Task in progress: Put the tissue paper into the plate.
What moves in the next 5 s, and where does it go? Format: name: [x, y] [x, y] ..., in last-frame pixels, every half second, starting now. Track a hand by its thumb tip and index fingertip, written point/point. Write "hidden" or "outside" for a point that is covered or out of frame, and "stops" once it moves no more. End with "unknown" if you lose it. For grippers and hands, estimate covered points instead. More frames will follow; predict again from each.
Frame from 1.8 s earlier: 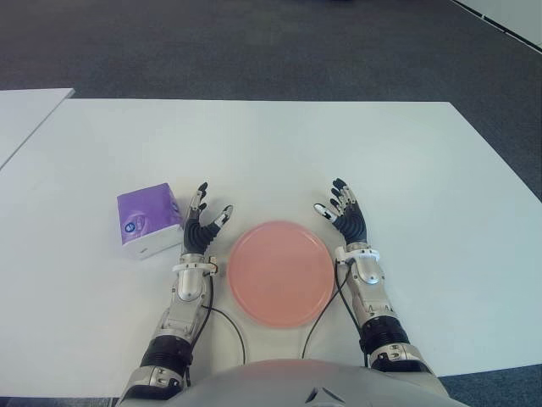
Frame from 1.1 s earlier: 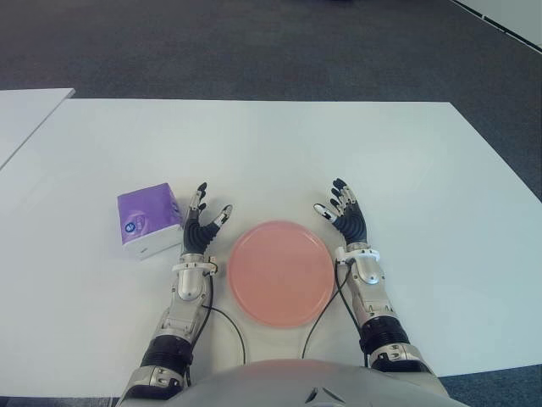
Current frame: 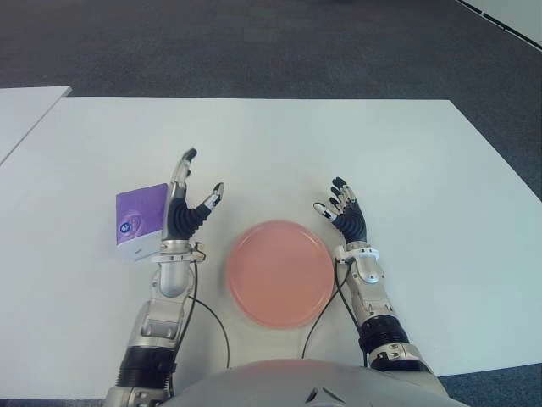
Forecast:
left robot hand: [222, 185]/[194, 151] [228, 180]/[172, 109] [202, 171]/[131, 95] [176, 163]/[90, 82] [160, 171]/[93, 121] [157, 205]/[106, 175] [159, 224]/[118, 198] [164, 232]/[133, 202] [165, 231]/[140, 194] [163, 226]/[143, 181] [163, 223]/[147, 177]

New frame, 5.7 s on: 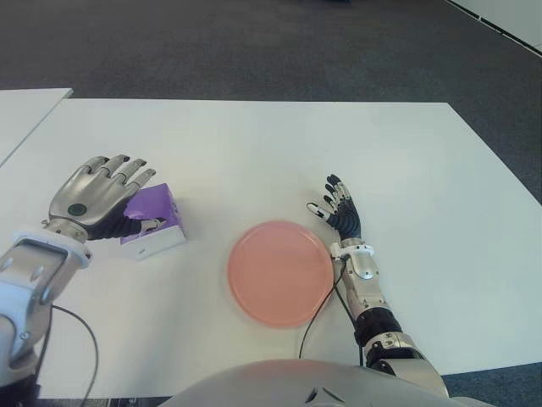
left robot hand: [164, 220]/[154, 171] [170, 230]/[165, 182] [173, 234]/[170, 188] [171, 238]/[168, 192] [165, 241]/[164, 197] [163, 236]/[158, 195] [162, 232]/[157, 193] [163, 231]/[158, 192] [165, 232]/[159, 193] [171, 236]/[166, 197] [175, 243]/[173, 203]

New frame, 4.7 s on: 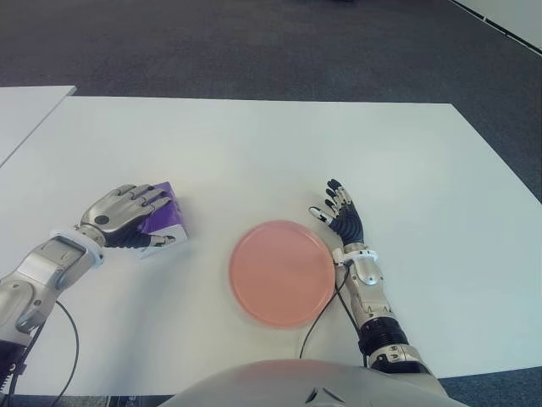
purple tissue pack: [152, 220] [155, 218] [152, 213] [145, 210] [142, 208] [140, 206] [138, 205] [142, 206] [146, 207] [149, 207] [152, 189]
left robot hand: [174, 239]/[170, 199] [177, 245]/[175, 205] [176, 242]/[172, 203] [173, 236]/[166, 198] [171, 233]/[162, 195] [167, 232]/[160, 193] [164, 230]/[158, 193] [171, 226]/[164, 194] [178, 222]/[170, 192] [182, 221]/[174, 192] [185, 202]/[171, 172]

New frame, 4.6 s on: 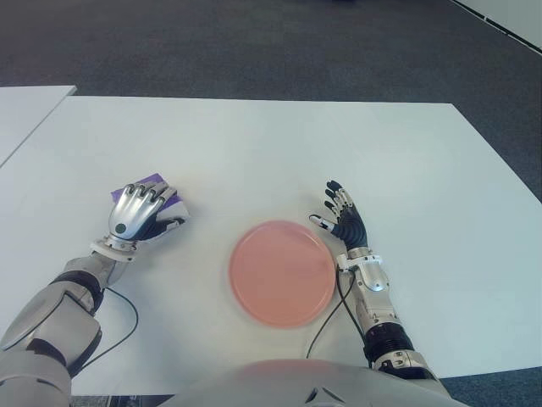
purple tissue pack: [150, 207] [152, 185] [156, 145] [187, 129] [219, 153] [240, 189] [262, 225] [271, 244] [272, 249] [274, 255] [273, 256]
left robot hand: [183, 220]/[175, 192] [185, 197]/[170, 167] [191, 161]/[169, 128] [222, 151]/[203, 116] [251, 179]/[242, 143] [268, 218]/[269, 180] [285, 257]/[295, 217] [291, 277]/[306, 236] [292, 284]/[306, 243] [292, 291]/[306, 249] [293, 286]/[312, 227]
right robot hand: [311, 217]/[329, 184] [312, 215]/[329, 183] [313, 214]/[330, 183] [316, 209]/[331, 183] [318, 206]/[333, 184] [318, 206]/[334, 185] [317, 207]/[335, 186] [316, 207]/[335, 186] [315, 206]/[335, 186] [315, 205]/[335, 185] [312, 210]/[333, 186]

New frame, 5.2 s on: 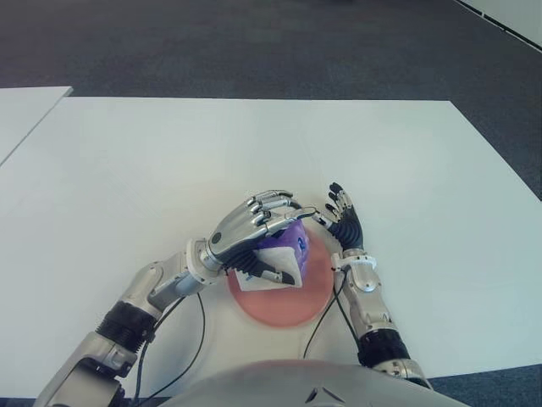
purple tissue pack: [272, 254] [273, 256] [279, 273] [283, 286] stops
pink round plate: [280, 274] [284, 285] [281, 292] stops
left robot hand: [293, 281]/[315, 211] [291, 278]/[307, 203] [291, 274]/[301, 194] [287, 271]/[298, 191] [276, 243]/[278, 167] [263, 209]/[253, 137] [243, 178]/[220, 118] [212, 153]/[173, 115] [210, 165]/[168, 136] [219, 183]/[179, 154] [228, 200]/[194, 172]

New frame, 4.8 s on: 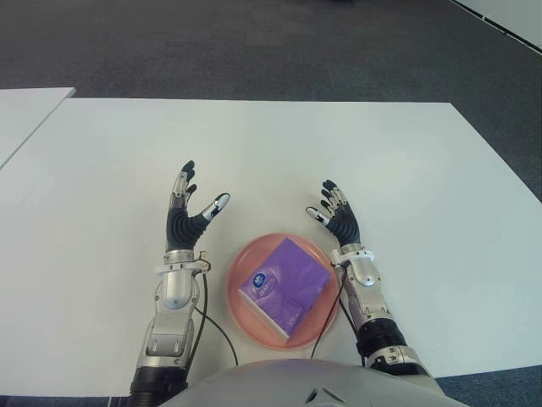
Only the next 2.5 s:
left robot hand: [228, 195]/[191, 165] [229, 208]/[200, 183] [231, 211]/[203, 186] [230, 214]/[203, 189] stops

